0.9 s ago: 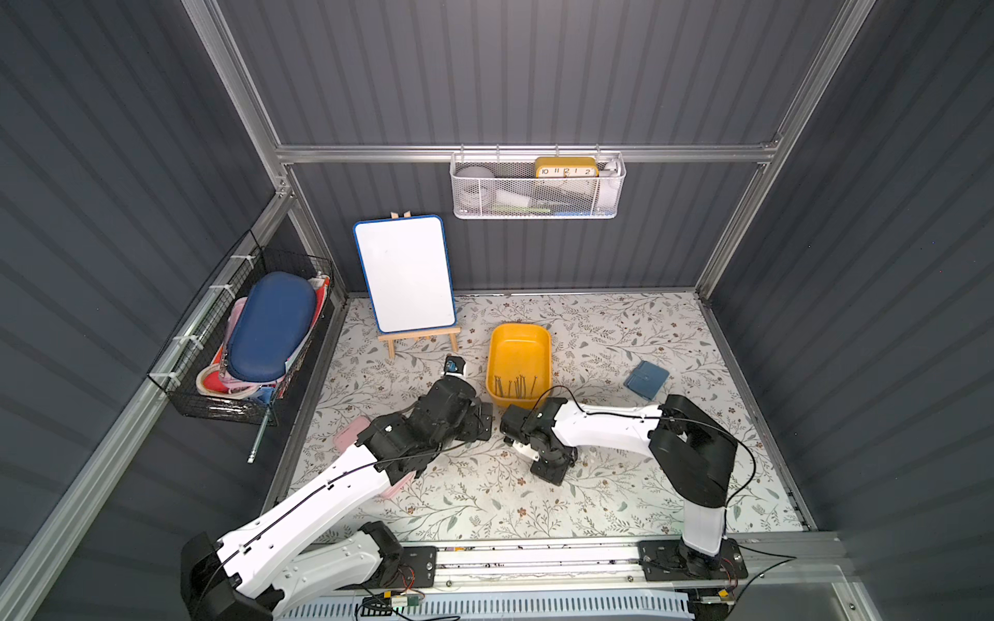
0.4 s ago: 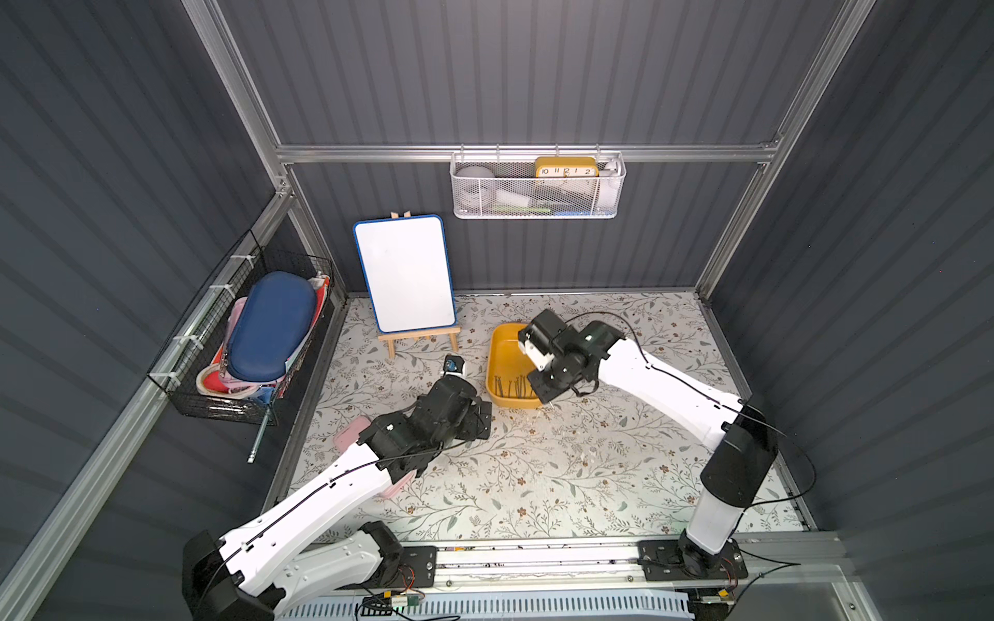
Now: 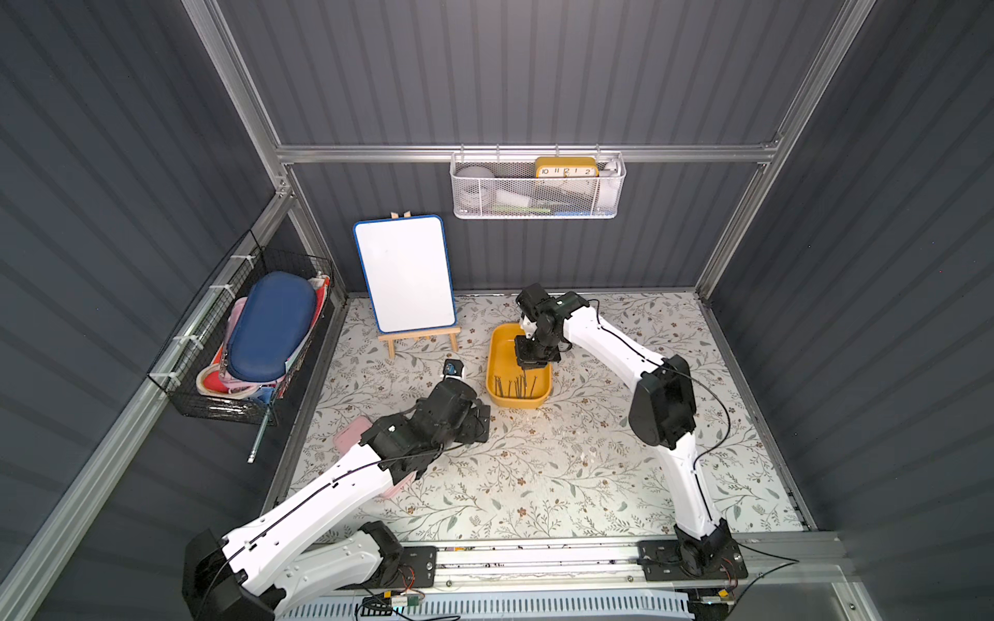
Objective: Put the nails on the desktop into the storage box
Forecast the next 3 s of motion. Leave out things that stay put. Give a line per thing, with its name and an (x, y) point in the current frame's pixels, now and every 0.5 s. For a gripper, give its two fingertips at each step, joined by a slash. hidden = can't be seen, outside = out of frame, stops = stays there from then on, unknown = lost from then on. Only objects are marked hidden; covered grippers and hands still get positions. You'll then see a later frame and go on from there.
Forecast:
left gripper: (486, 411)/(485, 436) (485, 411)/(483, 438) (485, 410)/(483, 435) (459, 384)/(462, 406) (414, 373)/(427, 388) (395, 388)/(425, 391) (384, 377)/(424, 377)
right gripper: (522, 365)/(527, 366) (522, 379)/(528, 380) (520, 377)/(530, 379) (580, 342)/(593, 344) (646, 377)/(680, 371) (650, 382)/(700, 381) (648, 373)/(697, 374)

